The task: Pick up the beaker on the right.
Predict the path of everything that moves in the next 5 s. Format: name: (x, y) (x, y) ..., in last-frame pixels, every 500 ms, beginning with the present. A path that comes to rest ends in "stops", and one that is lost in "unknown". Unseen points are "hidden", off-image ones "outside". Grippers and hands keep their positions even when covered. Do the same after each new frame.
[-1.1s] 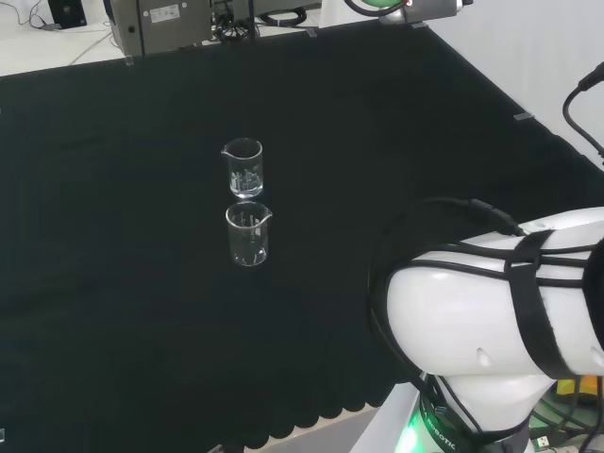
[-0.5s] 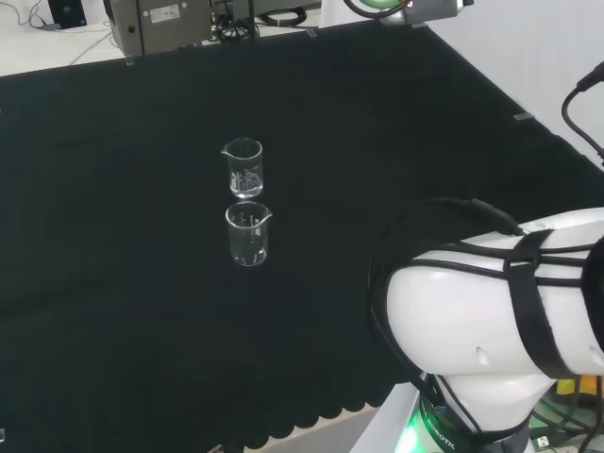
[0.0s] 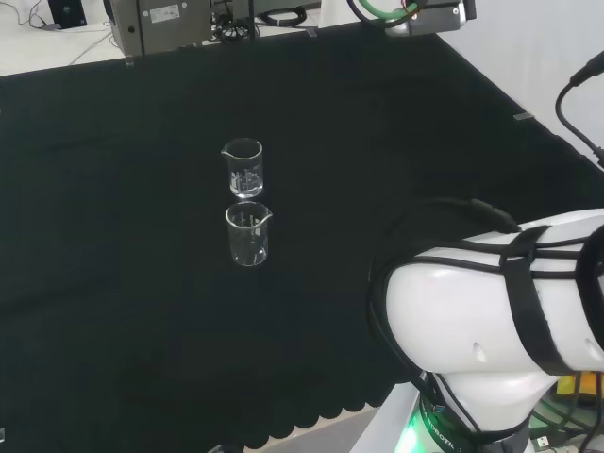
robot's hand: outside outside (317, 38) (310, 79) (288, 96) (276, 128) (266, 138) (257, 145) (253, 148) (249, 148) (245, 147)

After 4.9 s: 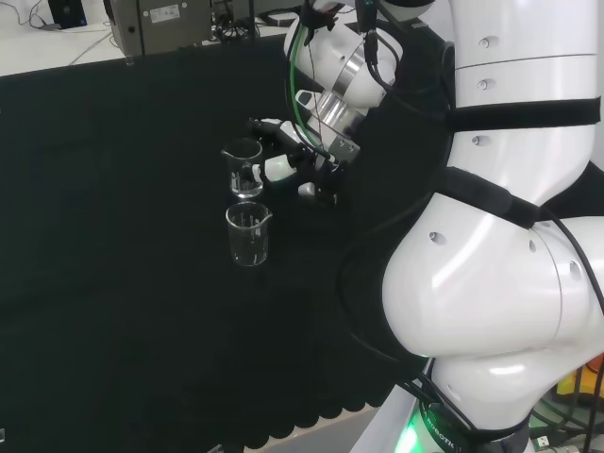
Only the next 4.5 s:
clear glass beaker: (244, 168) (244, 168) (244, 168) (244, 168) (244, 168) (244, 168) (242, 167) (248, 157) (262, 145) (282, 137)
robot's hand: (246, 147) (240, 150) (236, 150) (233, 152) (233, 157) (232, 157) (228, 163) (233, 145) (242, 139) (267, 130)

